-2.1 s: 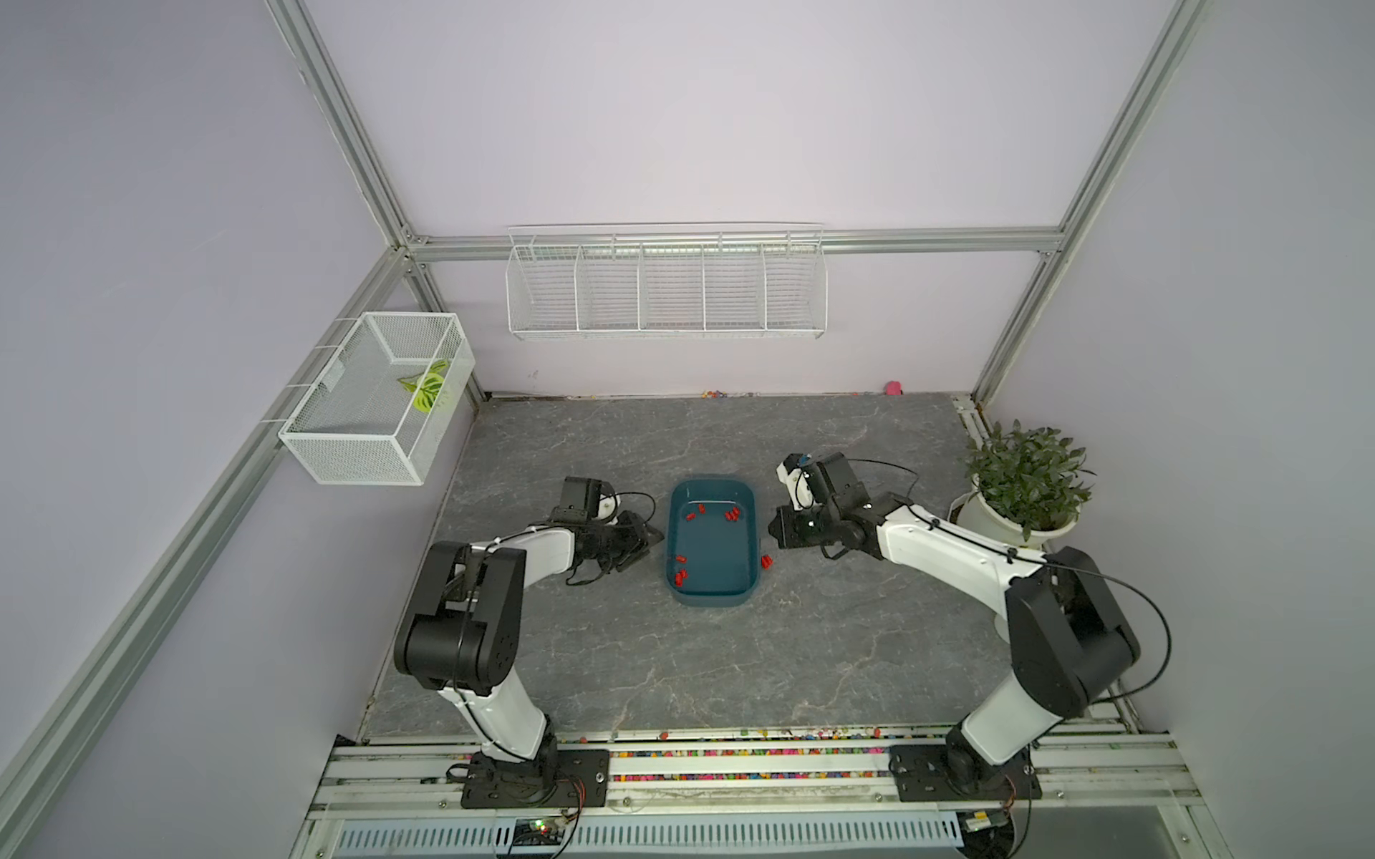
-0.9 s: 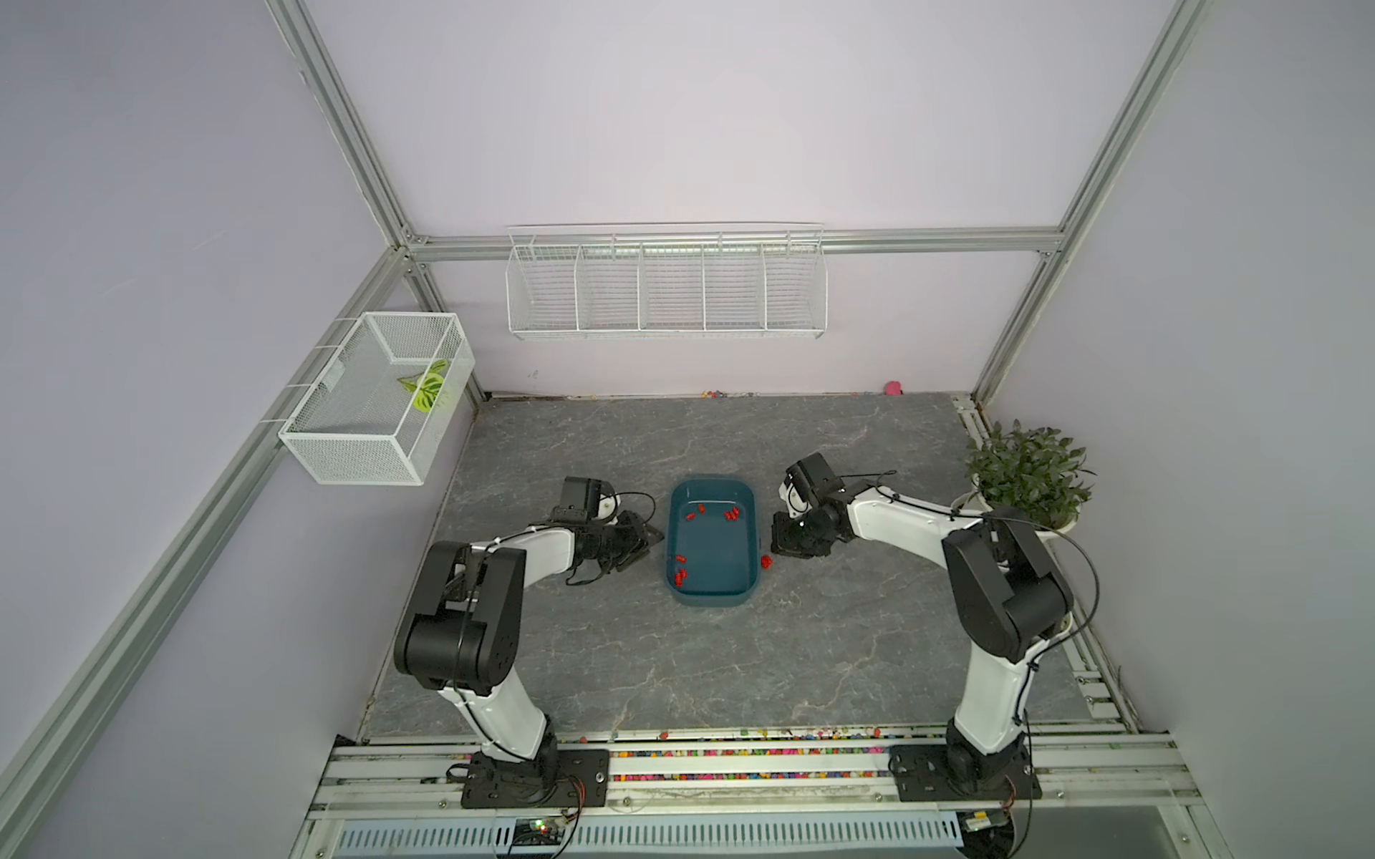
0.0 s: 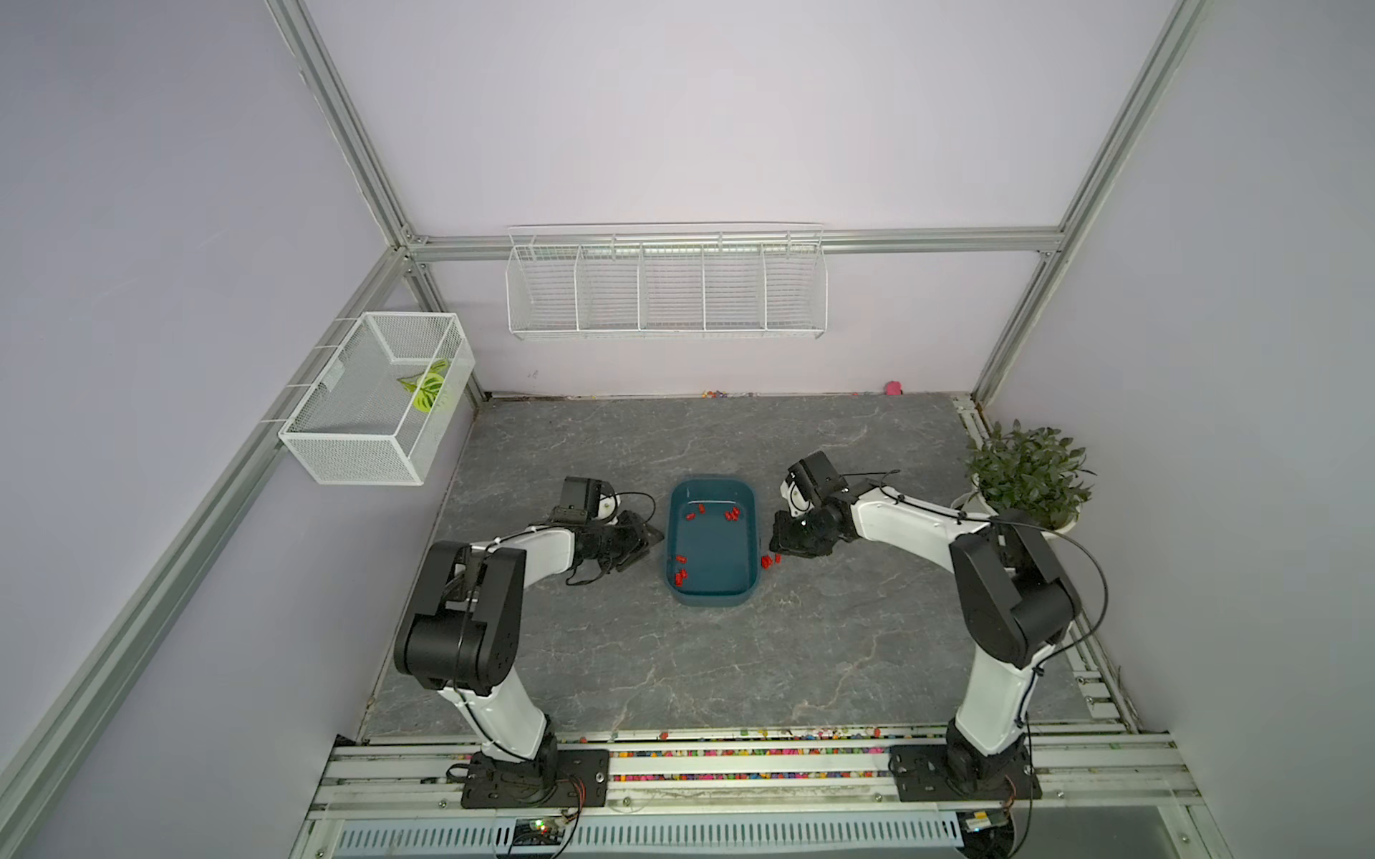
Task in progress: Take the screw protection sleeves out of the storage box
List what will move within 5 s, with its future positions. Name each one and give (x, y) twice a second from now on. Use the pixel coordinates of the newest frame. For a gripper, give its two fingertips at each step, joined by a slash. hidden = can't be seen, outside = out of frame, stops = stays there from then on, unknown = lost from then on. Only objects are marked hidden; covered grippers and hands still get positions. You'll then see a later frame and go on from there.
right gripper: (771, 552)/(771, 543) (758, 528)/(758, 520) (702, 511)/(702, 503) (700, 511)/(698, 501) (698, 511)/(696, 501) (698, 512)/(696, 503) (698, 513)/(696, 504) (698, 513)/(696, 506) (704, 509)/(701, 503) (713, 502)/(711, 495) (757, 524)/(756, 518)

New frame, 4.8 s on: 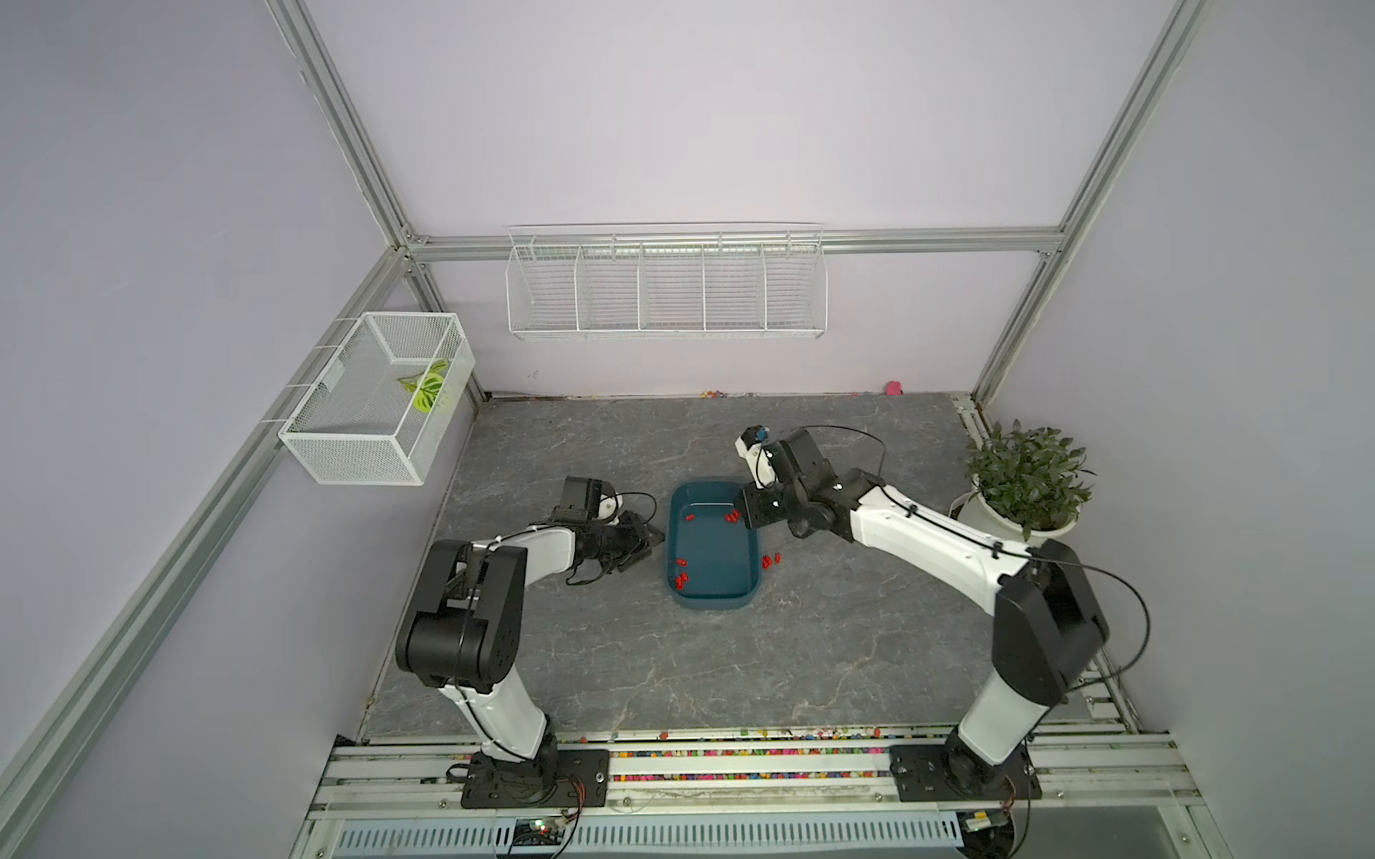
right gripper: (748, 515)/(746, 509) (776, 542)/(776, 536) (789, 547)/(789, 541) (785, 557)/(785, 550) (784, 558)/(784, 552) (786, 558)/(786, 552) (784, 559)/(784, 550) (752, 535)/(752, 526) (720, 511)/(720, 502) (703, 506)/(703, 498) (693, 511)/(693, 503)

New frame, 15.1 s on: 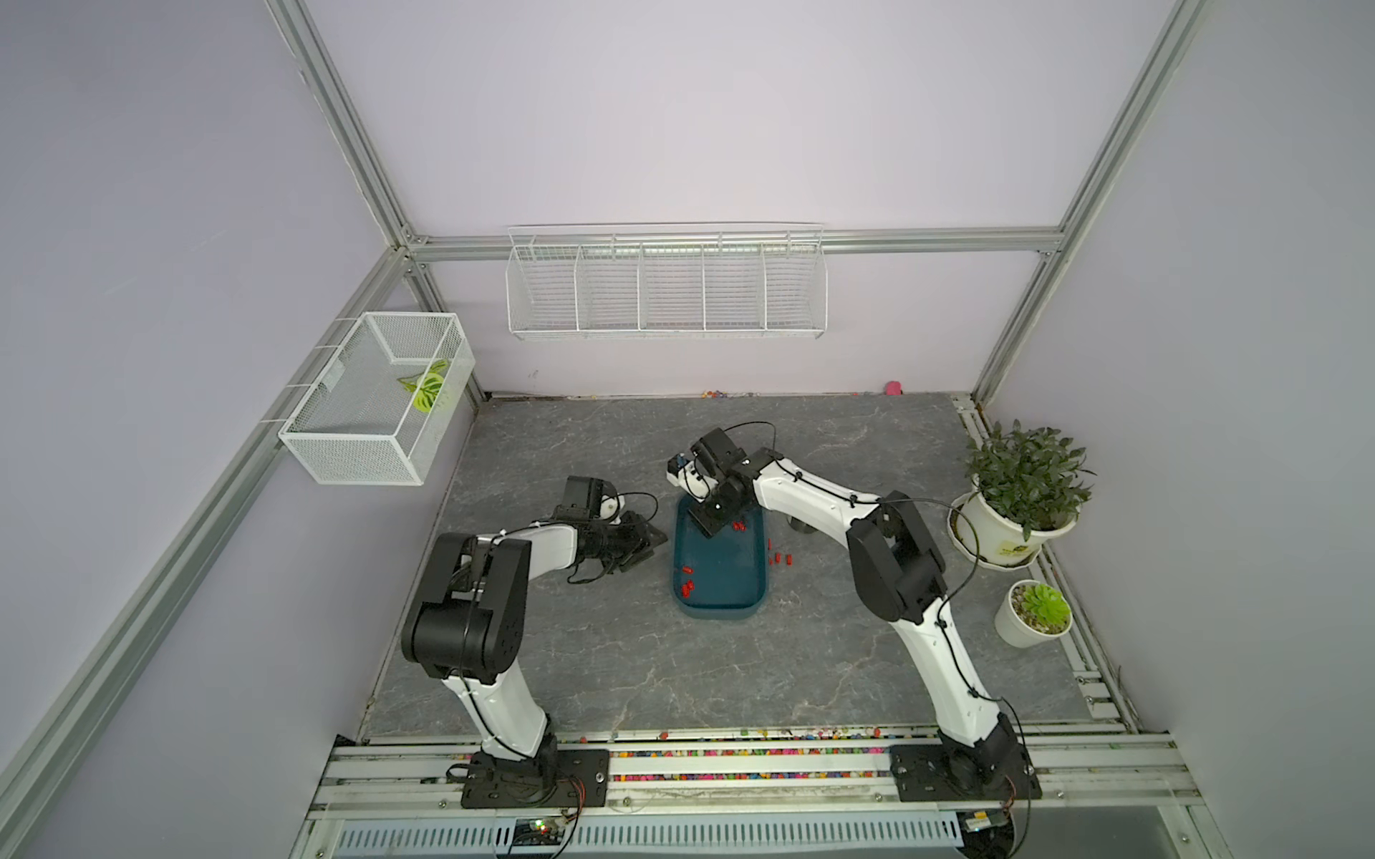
right gripper: (698, 528)/(696, 524) (720, 531)/(718, 527) (757, 543)/(755, 539) (789, 557)/(786, 553) (797, 565)/(795, 561) (795, 565)/(793, 560) (796, 566)/(793, 560) (796, 560)/(792, 551) (793, 541)/(789, 533) (746, 515)/(742, 506) (724, 522)/(720, 514)

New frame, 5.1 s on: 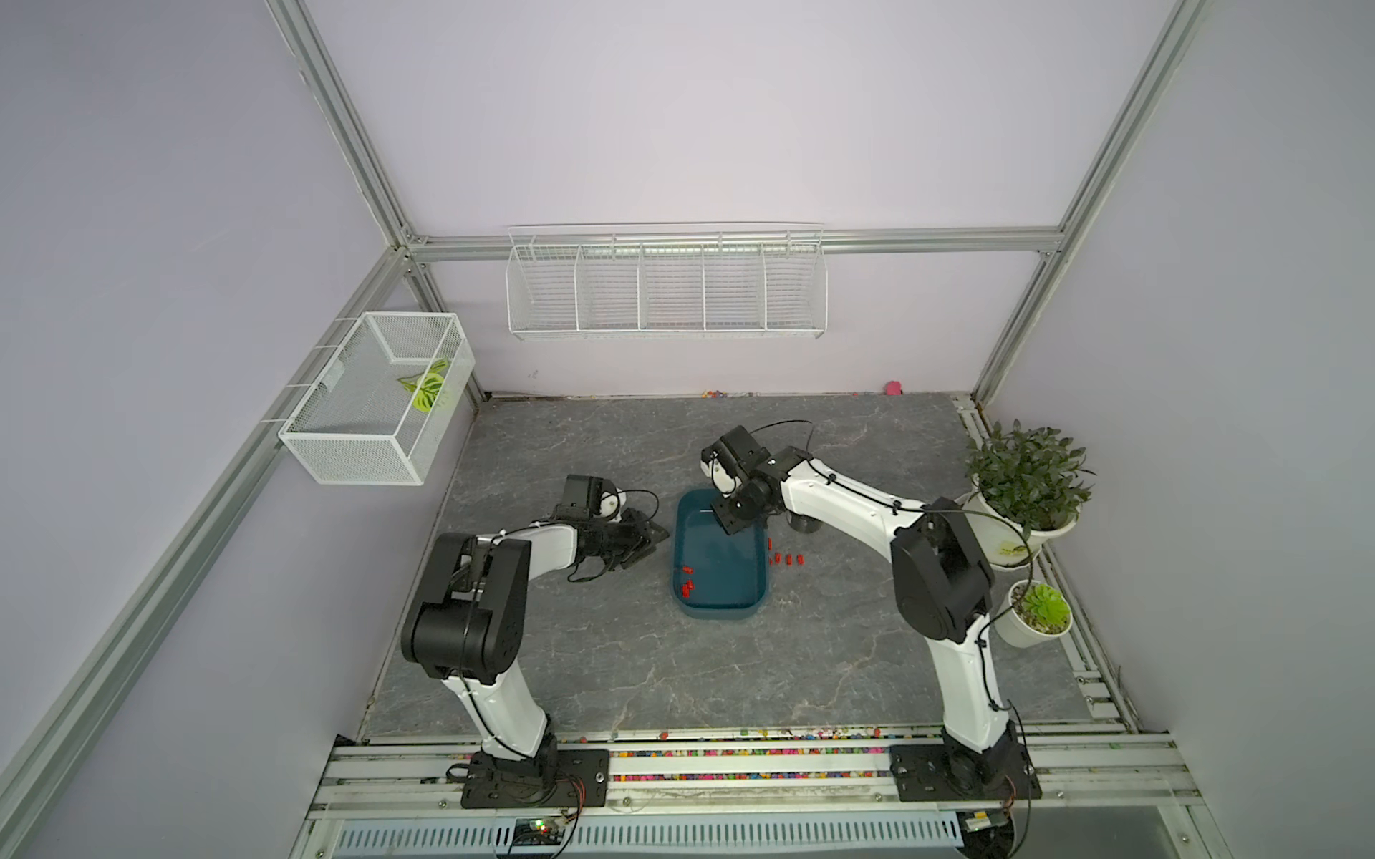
red screw sleeve: (771, 545) (771, 545) hidden hidden hidden (756, 549) (756, 561) stops
right gripper: (722, 524)/(718, 515) (730, 526)/(724, 517) (733, 530)/(726, 521) (732, 530)/(726, 522) (730, 528)/(726, 522) (729, 528)/(724, 524) (730, 528)/(726, 524) (748, 522)/(743, 518) (775, 531)/(771, 527) (802, 546)/(798, 542) (810, 554)/(806, 550)

